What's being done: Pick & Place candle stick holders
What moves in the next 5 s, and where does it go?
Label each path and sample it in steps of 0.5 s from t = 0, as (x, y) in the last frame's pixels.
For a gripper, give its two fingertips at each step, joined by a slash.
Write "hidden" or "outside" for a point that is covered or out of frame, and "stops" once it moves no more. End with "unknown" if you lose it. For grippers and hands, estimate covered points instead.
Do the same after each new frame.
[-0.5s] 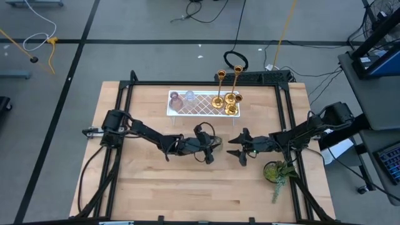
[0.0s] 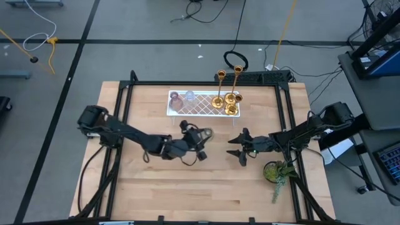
green glass candle holder: (207, 136) (205, 123) (203, 110) (204, 104) stops
robot's left gripper: (207, 128)/(211, 134) (205, 108)/(209, 114) (202, 99)/(207, 104) (202, 99)/(207, 104) (199, 94)/(206, 100) (198, 96)/(205, 102) (190, 102)/(197, 110) (158, 112)/(158, 112) (160, 140)/(160, 140) (154, 133)/(154, 133) (152, 135)/(152, 135)
robot's right gripper: (226, 151)/(228, 142) (226, 151)/(228, 142) (226, 151)/(228, 142) (226, 151)/(228, 142) (226, 151)/(228, 143) (226, 151)/(228, 143) (226, 151)/(228, 142) (237, 140)/(237, 137) (246, 131)/(246, 131) (251, 136)/(251, 136) (249, 136)/(249, 136)

